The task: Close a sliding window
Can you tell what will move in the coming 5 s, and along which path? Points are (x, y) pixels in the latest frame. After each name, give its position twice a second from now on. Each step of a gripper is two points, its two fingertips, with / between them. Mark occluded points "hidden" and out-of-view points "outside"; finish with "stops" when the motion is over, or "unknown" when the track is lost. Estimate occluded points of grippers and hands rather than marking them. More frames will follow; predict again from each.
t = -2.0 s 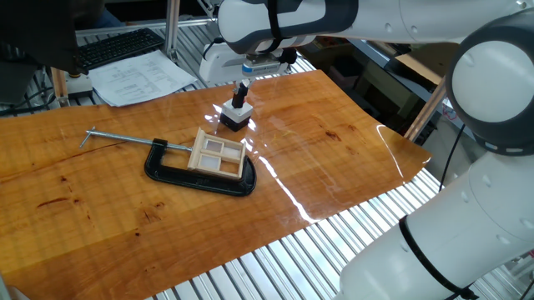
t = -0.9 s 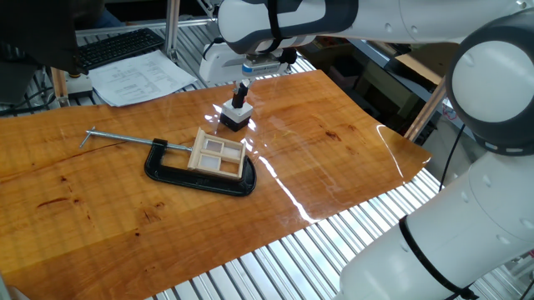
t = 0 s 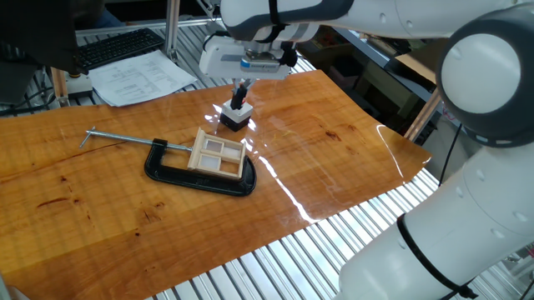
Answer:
gripper: (235, 108)/(235, 108) (230, 115)/(230, 115) (227, 118)/(226, 118) (224, 122)/(224, 122) (222, 121)/(222, 121) (222, 121)/(222, 121) (223, 121)/(223, 121) (222, 122)/(222, 122) (218, 128)/(218, 128) (214, 135)/(214, 135) (208, 141)/(208, 141)

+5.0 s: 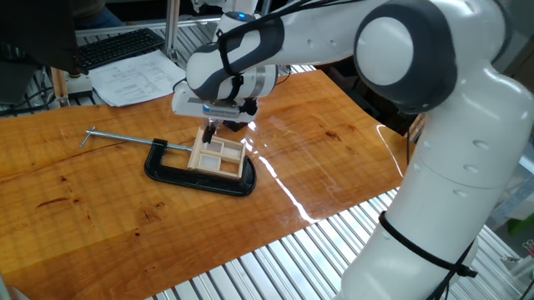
gripper: (207, 142)/(207, 142) (206, 147)/(206, 147) (208, 155)/(208, 155) (209, 160)/(209, 160) (211, 162)/(211, 162) (214, 164)/(214, 164) (215, 165)/(215, 165) stops

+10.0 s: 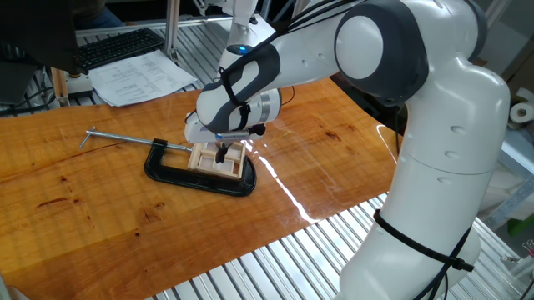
gripper: (219, 161)/(219, 161) (210, 159)/(210, 159) (208, 160)/(208, 160) (207, 161)/(207, 161) (208, 162)/(208, 162) (210, 163)/(210, 163) (212, 162)/(212, 162) (212, 162)/(212, 162) (216, 162)/(216, 162) stops

